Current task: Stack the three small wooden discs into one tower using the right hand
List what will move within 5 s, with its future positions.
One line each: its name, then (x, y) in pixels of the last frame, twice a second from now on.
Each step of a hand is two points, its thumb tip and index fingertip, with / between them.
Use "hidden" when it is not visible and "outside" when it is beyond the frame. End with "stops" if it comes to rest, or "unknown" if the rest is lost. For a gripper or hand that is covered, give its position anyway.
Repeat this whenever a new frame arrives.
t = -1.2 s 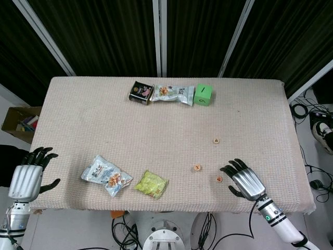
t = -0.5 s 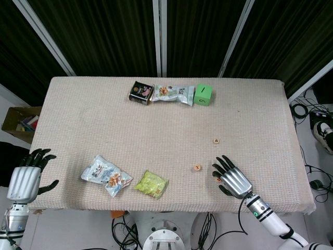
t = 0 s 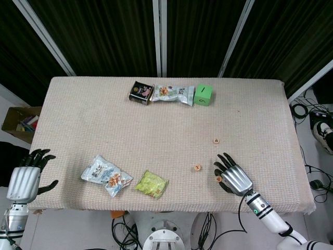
small wooden disc with red character: (219, 179) (210, 170) (199, 167) (199, 167) (198, 166) hidden hidden hidden hidden (198, 166) (198, 166)
right robot hand: (220, 183)/(216, 175) (212, 174)/(208, 167) (201, 171)/(196, 164) (200, 170)/(196, 163) (200, 170)/(194, 162) (200, 171)/(191, 165) (200, 171)/(190, 171) (201, 171)/(193, 171) (202, 171)/(195, 170) (209, 168)/(202, 163) (218, 157)/(212, 146)

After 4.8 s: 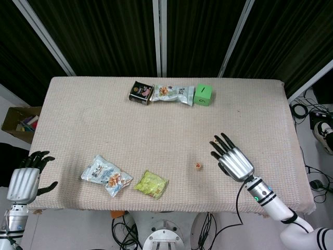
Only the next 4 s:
small wooden disc with black character: (216, 141) (216, 141) (216, 141) (216, 140) (208, 157) (201, 164) stops
right robot hand: (219, 164)/(211, 153) (217, 146)/(214, 136) (217, 144)/(215, 137) (217, 144)/(215, 137) (210, 161)/(206, 153) (203, 167)/(199, 160) (202, 168)/(197, 161) (203, 167)/(197, 160) (205, 167)/(198, 158)

